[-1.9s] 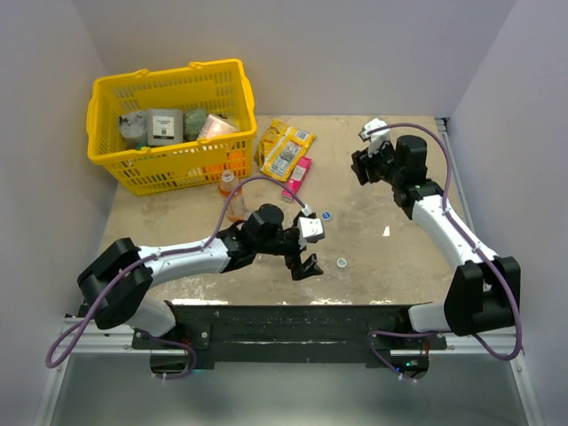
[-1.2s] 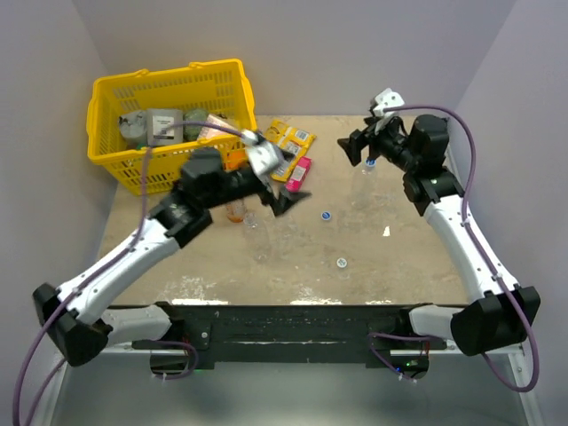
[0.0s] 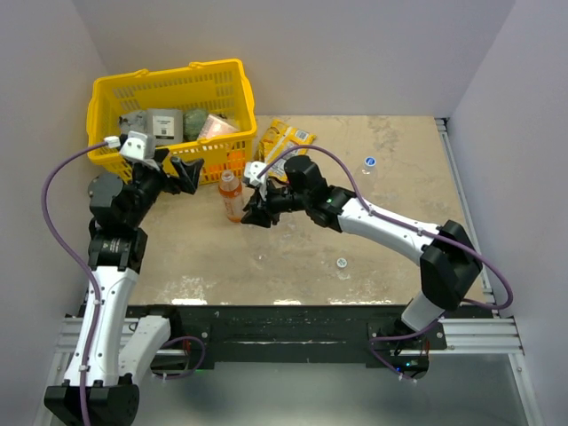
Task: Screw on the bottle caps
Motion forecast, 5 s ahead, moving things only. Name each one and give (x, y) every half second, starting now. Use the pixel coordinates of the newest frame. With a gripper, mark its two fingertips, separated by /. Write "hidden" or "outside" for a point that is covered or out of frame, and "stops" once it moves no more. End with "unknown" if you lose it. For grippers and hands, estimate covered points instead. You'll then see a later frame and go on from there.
clear plastic bottle: (257, 238) (270, 211) (278, 200) (277, 206) (276, 210) (275, 210) (268, 214) (250, 204) (244, 200) stops
robot's left gripper: (169, 149)/(202, 159) (212, 190)/(232, 212) (253, 205)/(264, 231) (278, 216)/(282, 245) (287, 210)/(291, 239) (289, 214)/(291, 235) (276, 226)/(280, 245) (250, 214)/(260, 232) (241, 211)/(252, 227) stops
robot's right gripper: (242, 220)/(243, 212) (257, 191)/(259, 182) (269, 182)/(270, 173) (267, 188)/(268, 179) (263, 186)/(263, 177) (262, 183)/(263, 174) (297, 159)/(308, 135) (324, 220)/(318, 201) (331, 222)/(321, 208) stops

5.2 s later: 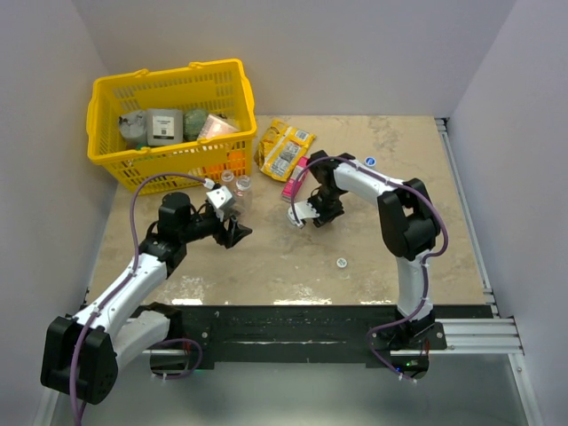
clear plastic bottle: (240, 200) (248, 213) (260, 232) (270, 248) (270, 248) (270, 249) (269, 250) (269, 250) (269, 245) (266, 243) (267, 237)
robot's left gripper: (240, 214)/(251, 230) (241, 215)/(252, 231) (267, 238)/(269, 259) (278, 238)/(279, 260) (279, 241)/(281, 262) (281, 243)/(282, 265) (282, 245)/(283, 267) (277, 245)/(281, 265) (272, 239)/(279, 258) (266, 241)/(276, 258) (271, 230)/(282, 247)
robot's right gripper: (330, 221)/(323, 213) (331, 221)/(325, 214) (325, 212)/(318, 203) (298, 235)/(289, 227) (299, 248)/(290, 240) (297, 246)/(288, 238) (295, 247)/(286, 239) (290, 244)/(284, 235) (278, 233)/(276, 223) (276, 231)/(277, 222) (272, 232)/(278, 202)

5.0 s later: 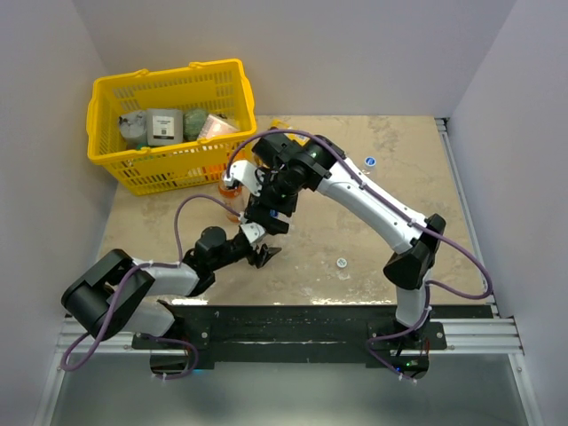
clear plastic bottle: (267, 237) (270, 241) (270, 245) (270, 248) (270, 248) (271, 248) (275, 246) (281, 240) (282, 242) (281, 247) (280, 248)
blue and white bottle cap: (274, 214) (278, 223) hidden hidden hidden hidden (292, 231) (298, 223) (299, 225) hidden hidden
robot's left gripper: (271, 231)/(281, 248) (278, 236)/(285, 255) (284, 246)/(286, 267) (285, 245)/(287, 267) (287, 243)/(288, 264) (276, 245)/(281, 264) (272, 241)/(281, 259) (278, 231)/(287, 249) (283, 244)/(286, 264) (288, 248)/(288, 269) (289, 248)/(289, 268)
robot's right gripper: (271, 232)/(277, 204) (310, 239)/(309, 200) (296, 241)/(278, 219) (296, 249)/(280, 236) (291, 244)/(283, 238) (286, 243)/(280, 235) (292, 233)/(294, 226) (280, 214)/(288, 194) (317, 239)/(308, 211) (314, 249)/(298, 234) (312, 249)/(300, 240)

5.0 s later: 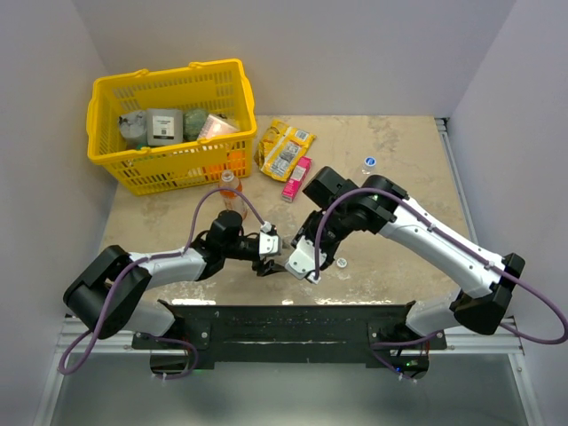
clear plastic bottle: (280, 248) (280, 241) (280, 235) (279, 241) (277, 245) (277, 243) (278, 235) (278, 236) (277, 242) (277, 244) (278, 236)
blue and white bottle cap: hidden hidden (292, 215) (295, 226) hidden hidden (291, 215) hidden hidden hidden hidden
robot's left gripper: (289, 248)/(289, 268) (279, 240)/(284, 260) (270, 230)/(279, 247) (282, 242)/(286, 262) (286, 243)/(287, 264) (286, 241)/(287, 262) (267, 236)/(277, 254) (278, 232)/(284, 251) (283, 240)/(284, 261) (282, 240)/(283, 261) (267, 228)/(277, 245)
robot's right gripper: (311, 248)/(300, 239) (296, 233)/(292, 224) (282, 224)/(289, 207) (315, 238)/(302, 202) (309, 248)/(292, 228) (297, 238)/(293, 233) (286, 221)/(289, 218) (311, 226)/(302, 187) (306, 242)/(289, 221) (299, 241)/(295, 237) (290, 216)/(292, 211)

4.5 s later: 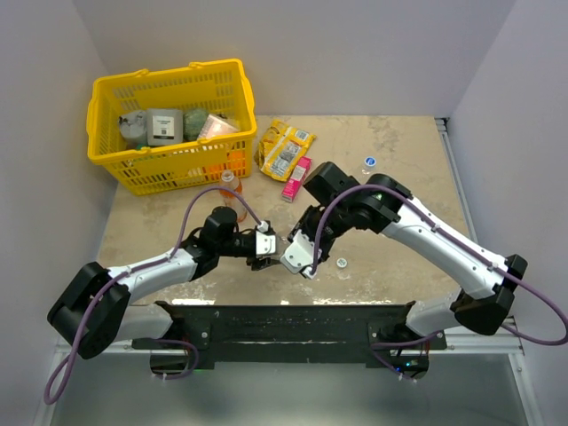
clear plastic bottle: (277, 245) (278, 237) (278, 228) (284, 216) (307, 196) (323, 187) (324, 186) (298, 179) (247, 170) (190, 197) (196, 220)
blue and white bottle cap: hidden hidden hidden (286, 197) hidden hidden hidden hidden (257, 142) hidden (222, 205)
robot's left gripper: (283, 240)/(283, 261) (268, 227)/(277, 244) (260, 227)/(272, 243) (268, 212)/(286, 236) (269, 221)/(285, 247) (274, 227)/(287, 254) (274, 229)/(286, 257) (273, 231)/(285, 258) (254, 213)/(269, 243) (152, 141)/(190, 155) (126, 137)/(162, 139)
robot's right gripper: (302, 244)/(293, 235) (288, 216)/(289, 211) (285, 212)/(288, 209) (289, 193)/(292, 189) (319, 185)/(322, 178) (325, 178)/(328, 172) (325, 180)/(335, 165) (324, 180)/(334, 164) (319, 175)/(330, 158) (249, 179)/(259, 155) (212, 182)/(225, 158)

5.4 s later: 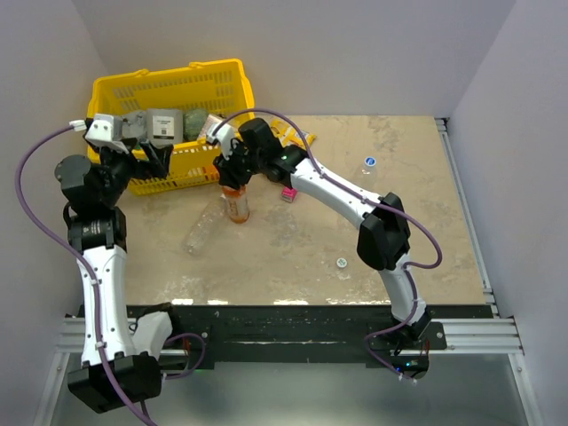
blue and white bottle cap: (222, 198) (218, 195) hidden hidden hidden hidden (201, 198) stops
orange drink bottle: (235, 197) (254, 202) (266, 207) (273, 210) (273, 210) (274, 214) (276, 229) (271, 233) (264, 237) stops
robot's left gripper: (137, 139)/(171, 144) (207, 187)/(227, 210) (261, 204)/(270, 233) (285, 214)/(288, 242) (287, 210)/(290, 237) (288, 215)/(290, 232) (278, 234)/(280, 251) (272, 241)/(275, 258) (271, 239)/(274, 257) (269, 241)/(273, 258) (269, 245)/(272, 261)
robot's right gripper: (221, 182)/(226, 173) (248, 166)/(251, 157) (252, 182)/(253, 172) (257, 192)/(258, 182) (257, 190)/(258, 179) (256, 190)/(256, 179) (317, 195)/(321, 166) (351, 264)/(339, 247) (281, 231)/(277, 223) (343, 246)/(335, 230) (349, 271)/(335, 259)

